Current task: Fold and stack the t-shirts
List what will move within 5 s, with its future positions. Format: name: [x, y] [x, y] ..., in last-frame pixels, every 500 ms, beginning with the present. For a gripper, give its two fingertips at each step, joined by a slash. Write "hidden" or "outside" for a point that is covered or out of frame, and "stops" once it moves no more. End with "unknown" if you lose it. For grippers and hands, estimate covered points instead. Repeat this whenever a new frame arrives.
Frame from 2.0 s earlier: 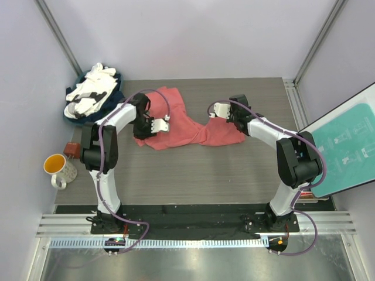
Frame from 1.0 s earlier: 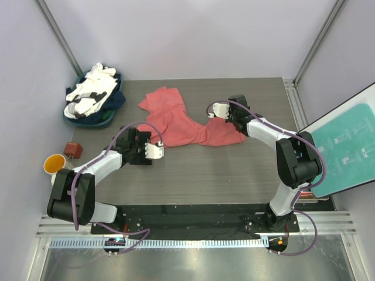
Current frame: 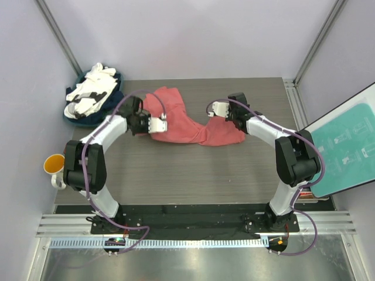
coral red t-shirt: [187, 120] [188, 104] [190, 105] [190, 115] [191, 126] stops
robot's left gripper: [144, 129]/[144, 129] [136, 94]/[136, 94] [141, 112]/[141, 112] [154, 140]/[154, 140] [154, 153]/[151, 158] [146, 135]/[142, 151] [142, 147]/[142, 167] [146, 140]/[147, 156] [147, 150]/[147, 159] [147, 156]/[146, 157] [146, 152]/[145, 159]
robot's right gripper: [245, 110]/[245, 110] [264, 71]/[264, 71] [269, 81]/[269, 81] [257, 116]/[257, 116] [257, 127]/[257, 127] [258, 127]/[258, 127] [256, 128]/[256, 128] [254, 127]/[254, 127] [256, 126]/[256, 126] [255, 122]/[255, 122] [257, 119]/[257, 119]

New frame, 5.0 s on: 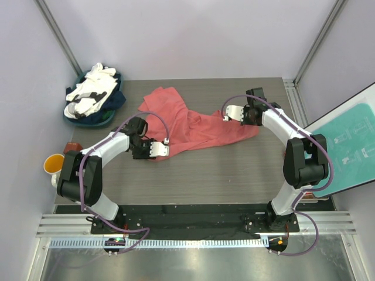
coral red t-shirt: [189, 125] [189, 121] [188, 117] [187, 113] [189, 84] [203, 113] [196, 121] [201, 45] [201, 85] [194, 131] [191, 138]
robot's left gripper: [146, 152]/[145, 158] [144, 158]/[143, 164] [144, 152]/[144, 152] [145, 106]/[145, 106] [133, 59]/[133, 60] [114, 84]/[114, 84] [139, 73]/[139, 74] [120, 8]/[120, 8] [136, 90]/[136, 91] [135, 149]/[135, 149] [129, 164]/[129, 164]
robot's right gripper: [257, 119]/[257, 119] [257, 119]/[257, 119] [257, 119]/[257, 119] [266, 100]/[266, 100] [287, 39]/[287, 39] [300, 86]/[300, 86] [271, 62]/[271, 62] outside [276, 87]/[276, 87] [268, 150]/[268, 150] [271, 169]/[271, 169]

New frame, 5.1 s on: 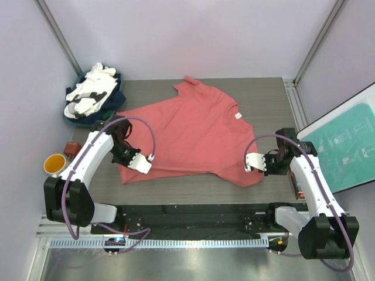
coral red t-shirt: [190, 138] [191, 140] [191, 140] [191, 140] [191, 140] [191, 140] [191, 140] [191, 140] [191, 140] [193, 138] [204, 132]
robot's left gripper: [129, 165]/[129, 165] [132, 148]/[123, 164] [129, 130]/[129, 130] [129, 121]/[129, 122] [131, 122]/[131, 123] [136, 115]/[136, 115] [137, 109]/[137, 110] [131, 92]/[134, 108] [130, 92]/[132, 107] [129, 88]/[131, 103] [130, 86]/[131, 102]
robot's right gripper: [271, 170]/[271, 170] [272, 174]/[269, 156] [253, 111]/[253, 111] [225, 96]/[225, 96] [223, 98]/[223, 98] [237, 95]/[237, 95] [244, 93]/[244, 93] [221, 91]/[221, 91] [219, 96]/[219, 96] [226, 95]/[226, 95] [248, 93]/[248, 93]

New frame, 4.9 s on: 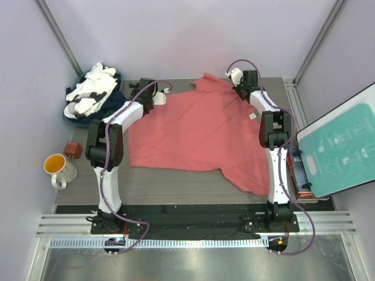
coral red t-shirt: [203, 133] [208, 130] stops
robot's left gripper: [129, 87]/[131, 102] [130, 86]/[132, 102] [133, 95]/[136, 111] [150, 123]/[146, 138] [152, 129]/[144, 142] [148, 138]/[142, 149] [151, 136]/[144, 146] [151, 136]/[146, 143] [149, 137]/[147, 142] [150, 137]/[148, 140] [152, 137]/[150, 140]
robot's right gripper: [243, 93]/[243, 93] [252, 94]/[255, 91] [253, 95]/[267, 83] [261, 159]/[267, 142] [263, 162]/[268, 144] [261, 161]/[267, 144] [261, 160]/[266, 144] [260, 159]/[265, 144] [260, 157]/[265, 142] stops

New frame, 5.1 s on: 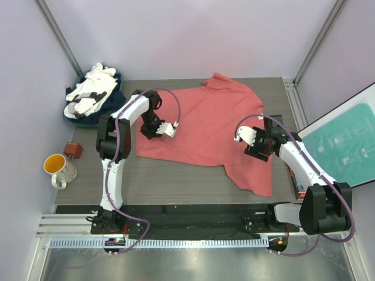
robot's left gripper: [152, 137]/[150, 140] [151, 138]/[151, 138] [149, 136]/[149, 136] [148, 134]/[148, 134] [148, 132]/[148, 132] [151, 132]/[148, 137] [153, 137]/[151, 140] [152, 137]/[151, 138] [152, 137]/[151, 139] [151, 138]/[151, 138] [153, 120]/[153, 121]

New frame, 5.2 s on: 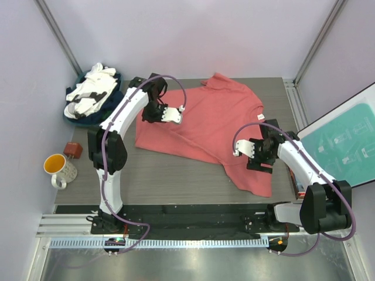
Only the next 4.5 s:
coral red t-shirt: [210, 128] [210, 128] [210, 128] [210, 128] [209, 126] [208, 124] [208, 122] [206, 120] [203, 119] [202, 118]
robot's left gripper: [151, 123]/[151, 123] [149, 125]/[149, 125] [148, 131]/[148, 131] [147, 131]/[146, 131] [147, 130]/[146, 131] [146, 130]/[146, 131] [140, 130]/[140, 131] [137, 134]/[137, 134] [135, 139]/[135, 140] [136, 139]/[136, 139]
robot's right gripper: [262, 170]/[263, 153] [270, 192]/[266, 174] [268, 196]/[264, 182] [266, 199]/[261, 187] [265, 200]/[260, 189] [264, 190]/[264, 190] [267, 154]/[267, 154] [264, 132]/[264, 132] [261, 118]/[261, 118] [257, 107]/[257, 107]

